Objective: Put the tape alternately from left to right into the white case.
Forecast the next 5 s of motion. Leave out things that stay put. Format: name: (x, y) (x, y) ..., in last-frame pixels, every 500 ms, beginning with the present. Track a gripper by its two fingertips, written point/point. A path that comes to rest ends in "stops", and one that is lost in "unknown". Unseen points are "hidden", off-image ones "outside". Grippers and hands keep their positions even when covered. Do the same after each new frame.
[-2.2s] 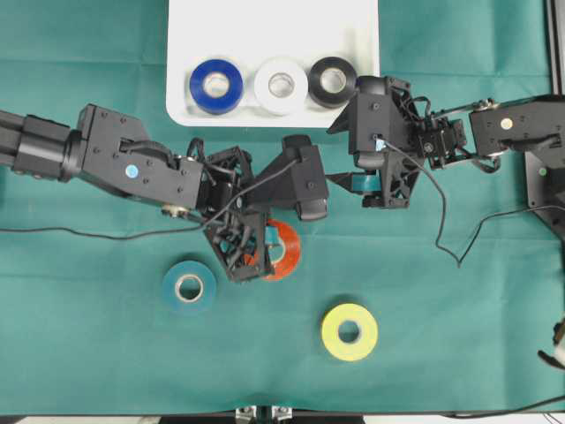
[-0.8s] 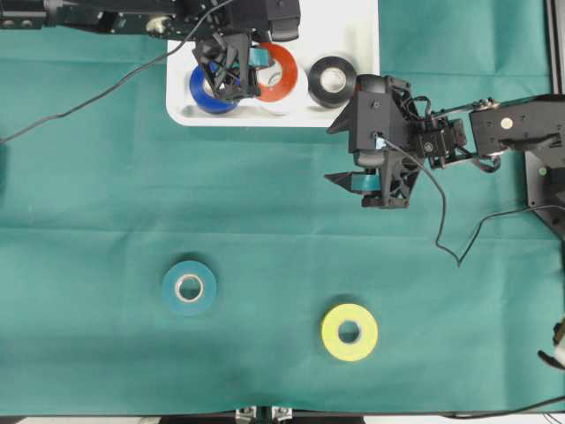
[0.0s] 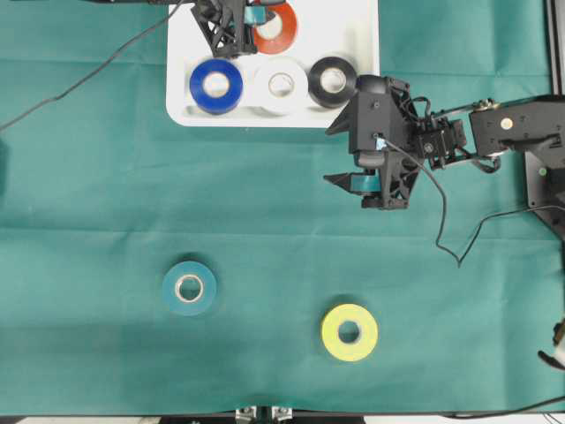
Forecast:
robot's left gripper: (275, 1)/(276, 6) outside/(278, 36) outside/(266, 44) (267, 13)/(270, 73) (254, 71)/(256, 129) (231, 114)/(236, 169) (226, 125)/(230, 180) stops
robot's right gripper: (327, 180)/(332, 129) (327, 180)/(332, 129) (328, 181)/(333, 129) (328, 181)/(333, 130) (328, 181)/(333, 129) (328, 181)/(333, 130) (327, 182)/(332, 130) (328, 206)/(330, 154) (337, 247)/(332, 193) (355, 300)/(345, 246) (353, 330)/(344, 278)

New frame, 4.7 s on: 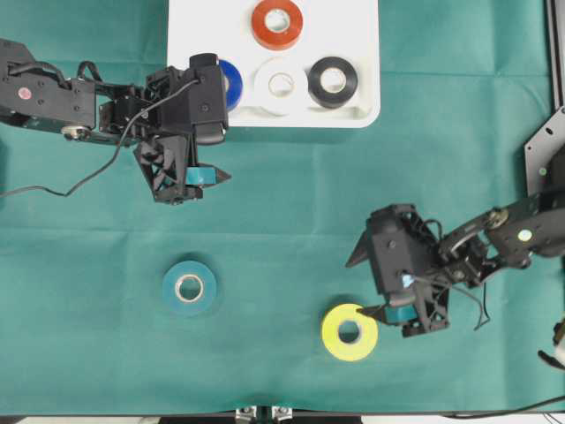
yellow tape roll: (349, 332) (349, 332) (346, 325) (344, 321) (337, 295) (320, 227) (298, 156) (276, 92) (254, 55) (243, 40) (237, 37)
robot's left gripper: (227, 125)/(230, 180) (228, 129)/(231, 183) (228, 130)/(232, 184) (227, 131)/(231, 186) (227, 131)/(231, 186) (225, 133)/(228, 188) (224, 142)/(226, 197) (224, 145)/(225, 200) stops
robot's right gripper: (360, 314)/(350, 261) (348, 333)/(339, 281) (344, 331)/(336, 282) (338, 312)/(336, 295) (337, 304)/(335, 286) (316, 210)/(319, 192) (294, 138)/(298, 121) (273, 74)/(278, 57) (245, 38)/(250, 22) (244, 29)/(248, 13) (237, 39)/outside

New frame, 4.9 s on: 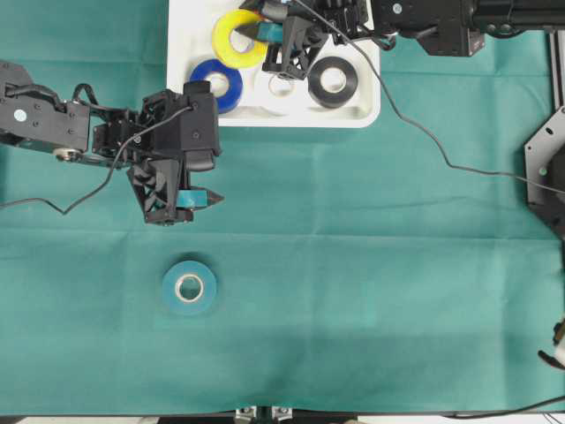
yellow tape roll: (240, 39) (222, 31) stops
robot's left gripper: (222, 147)/(223, 202) (222, 147)/(223, 202) (222, 147)/(223, 202) (222, 148)/(223, 202) (222, 147)/(223, 202) (222, 149)/(223, 203) (217, 179)/(219, 233) (203, 235)/(200, 290) (196, 245)/(192, 298) (192, 246)/(190, 293) (194, 266)/(193, 270)
robot's right gripper: (239, 31)/(246, 6) (236, 43)/outside (251, 64)/(263, 16) (260, 125)/(264, 74) (278, 187)/(274, 137) (279, 194)/(274, 143) (279, 194)/(274, 144) (279, 194)/(274, 143) (280, 199)/(274, 149) stops

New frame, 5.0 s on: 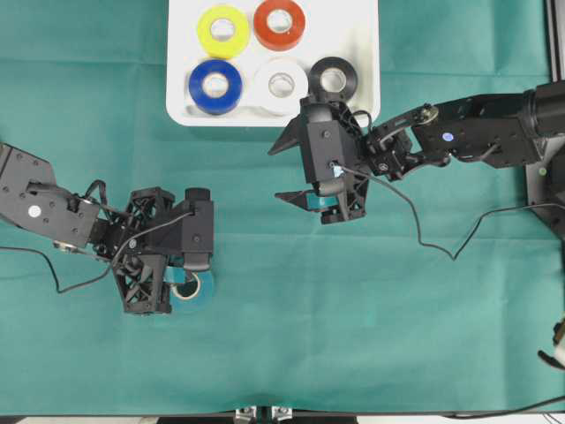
teal tape roll: (186, 285) (191, 254) (196, 222) (201, 152) (220, 96) (248, 53) (277, 38) (294, 26) (306, 26) (311, 27) (311, 27)
robot's left gripper: (193, 266)/(193, 270) (187, 261)/(187, 266) (200, 212)/(200, 216) (207, 128)/(208, 132) (213, 62)/(214, 66) (252, 29)/(253, 33) (284, 13)/(284, 18) outside/(290, 33) outside/(282, 49) outside/(267, 60) (245, 65)/(246, 130)

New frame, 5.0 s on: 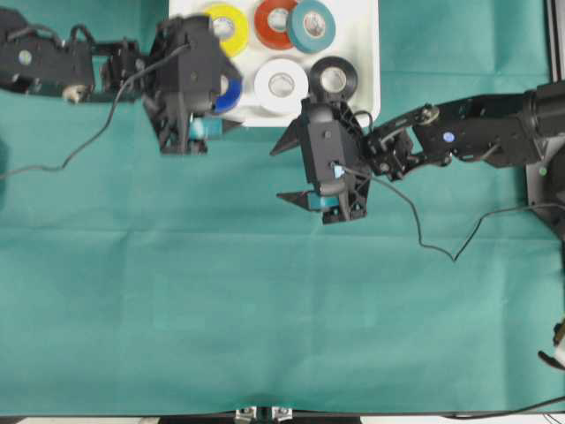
robot's left gripper: (245, 64)/(246, 129) (234, 118)/(232, 183) (232, 125)/(230, 189) (223, 131)/(220, 196) (192, 134)/(190, 199) (167, 130)/(164, 196) (138, 124)/(134, 192) (97, 112)/(92, 183) (74, 103)/(70, 174) (69, 98)/(66, 170) (65, 90)/(63, 162)
robot's right gripper: (281, 199)/(275, 149) (281, 200)/(275, 150) (281, 200)/(275, 150) (288, 198)/(283, 147) (308, 191)/(303, 138) (325, 182)/(322, 129) (348, 179)/(345, 125) (368, 176)/(366, 121) (387, 174)/(387, 118) (417, 166)/(417, 109) (442, 162)/(444, 106)

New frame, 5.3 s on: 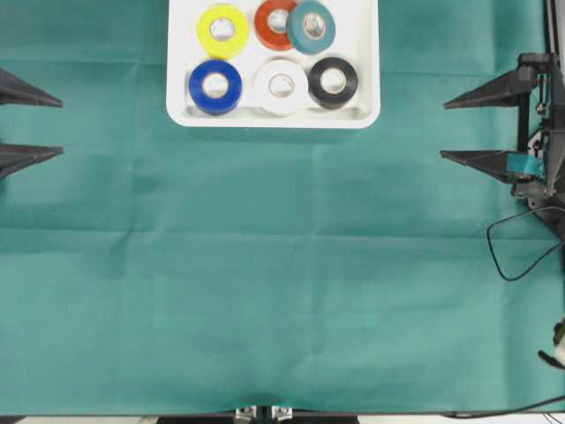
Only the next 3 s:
robot's right gripper: (447, 159)/(449, 104) (448, 158)/(450, 104) (448, 158)/(450, 104) (449, 159)/(451, 105) (454, 161)/(456, 107) (455, 164)/(457, 112) (455, 165)/(457, 112)

